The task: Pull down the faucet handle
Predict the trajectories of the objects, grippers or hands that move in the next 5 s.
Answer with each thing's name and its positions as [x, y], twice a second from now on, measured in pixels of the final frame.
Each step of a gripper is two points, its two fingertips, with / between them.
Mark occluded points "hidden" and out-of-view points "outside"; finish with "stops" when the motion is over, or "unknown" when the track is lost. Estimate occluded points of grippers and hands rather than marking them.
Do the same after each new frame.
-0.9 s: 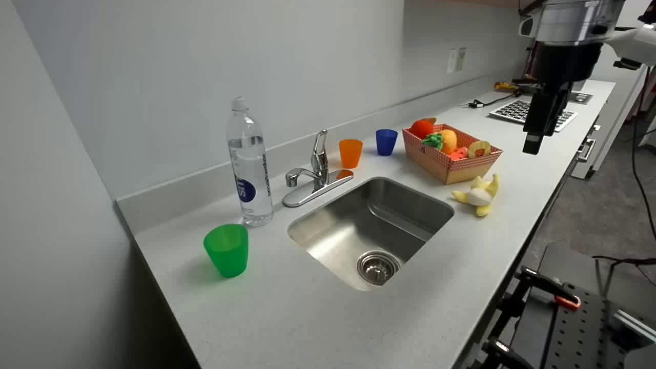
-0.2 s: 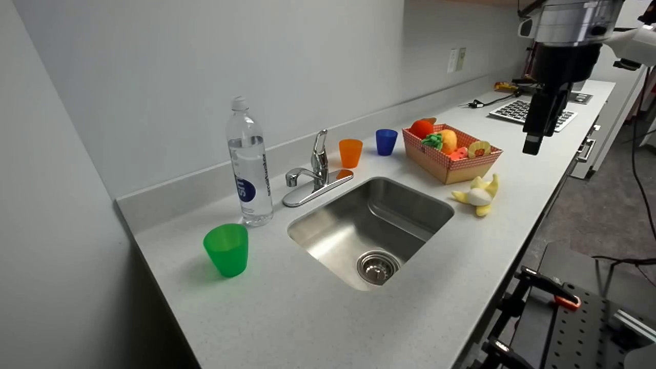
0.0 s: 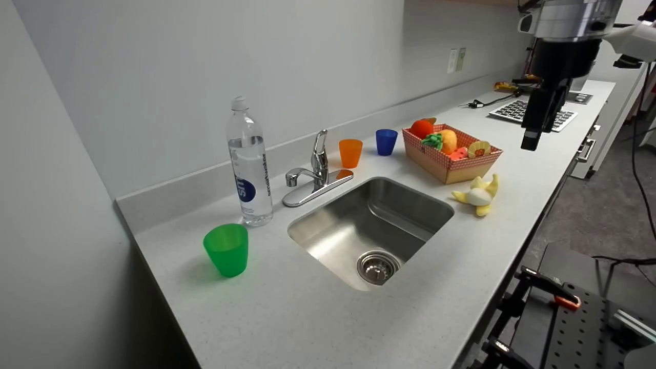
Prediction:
gripper: [543, 130]/[529, 147] [517, 94]/[500, 109] [469, 66]/[454, 76] [440, 65]/[425, 75] [440, 64]/[425, 74] [425, 72]/[411, 83] [388, 86]/[372, 97] [362, 100]/[346, 111] [342, 107]/[326, 118] [333, 118]/[322, 127] [323, 126]/[320, 128]

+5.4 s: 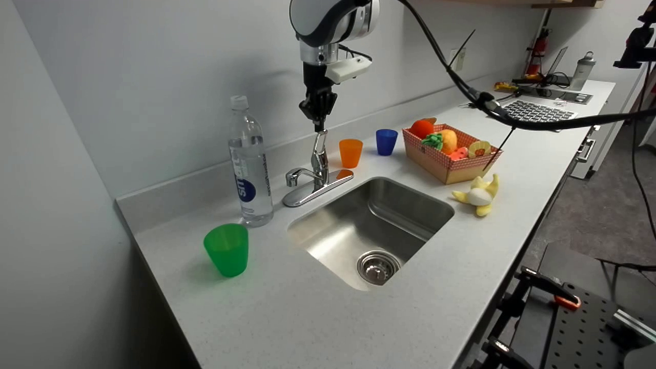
chrome faucet handle: [320, 144] [320, 144] [320, 144] [327, 151] [330, 154] stops
gripper: [321, 131]/[321, 131] [319, 136]/[319, 136] [321, 138]/[320, 138] [337, 141]/[337, 141] [359, 150]/[359, 150] [366, 150]/[366, 150] [357, 124]/[357, 124] [349, 147]/[349, 148] stops

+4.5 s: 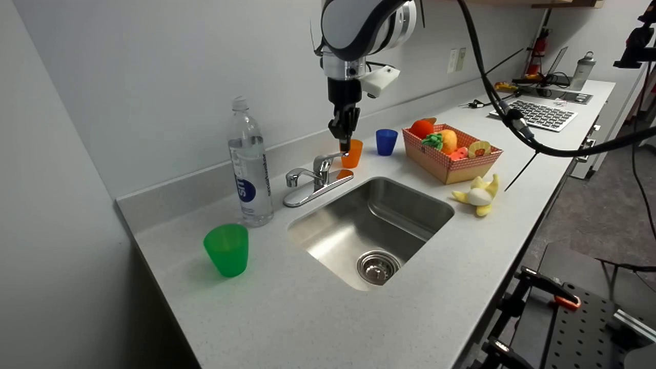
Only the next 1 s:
gripper: [346, 149]/[346, 150] [349, 149]/[349, 149] [348, 133]/[348, 133]

